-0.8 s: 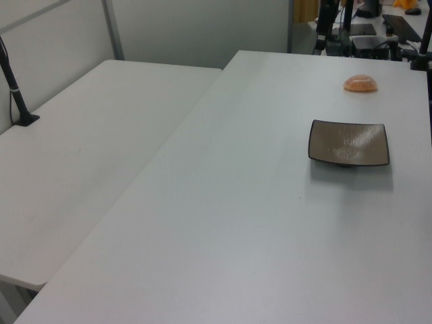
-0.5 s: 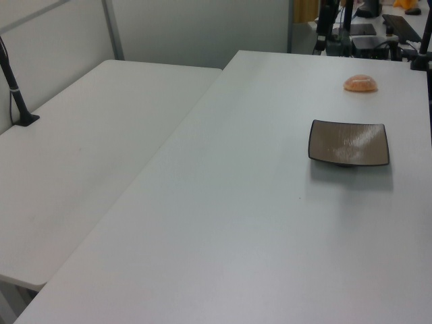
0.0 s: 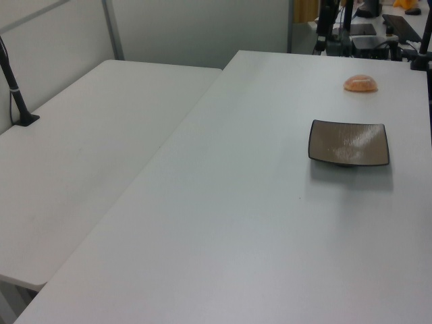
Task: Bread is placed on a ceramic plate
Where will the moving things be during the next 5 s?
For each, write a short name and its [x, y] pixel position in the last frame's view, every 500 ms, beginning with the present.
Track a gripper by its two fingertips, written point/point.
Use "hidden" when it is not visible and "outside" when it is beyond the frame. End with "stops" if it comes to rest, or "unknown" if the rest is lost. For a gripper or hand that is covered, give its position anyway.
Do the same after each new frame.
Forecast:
bread roll: [360, 84] [360, 84] [360, 84] [360, 84] [360, 84] [360, 84] [360, 84] [360, 84] [361, 85] [361, 85] [358, 65]
gripper: [326, 40]/[320, 50] [324, 40]/[324, 51] [328, 42]/[331, 53] [339, 27]/[340, 37] [350, 26]/[347, 37] [355, 46]/[351, 57] [357, 62]/[354, 75] [359, 73]/[356, 87] [360, 82]/[357, 96] [360, 86]/[358, 94] [358, 69]/[357, 76]

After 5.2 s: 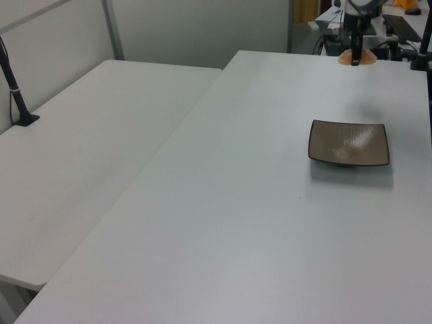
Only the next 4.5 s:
bread roll: [357, 57] [354, 44] [341, 58] [346, 89] [347, 123] [347, 141] [347, 148] stops
gripper: [355, 60]/[355, 67] [351, 49]/[353, 54] [337, 62]/[339, 69] [342, 94]/[345, 101] [345, 125]/[347, 133] [344, 143]/[346, 153] [343, 136]/[344, 151] [340, 82]/[339, 95] [339, 42]/[334, 54] [316, 43]/[304, 51]

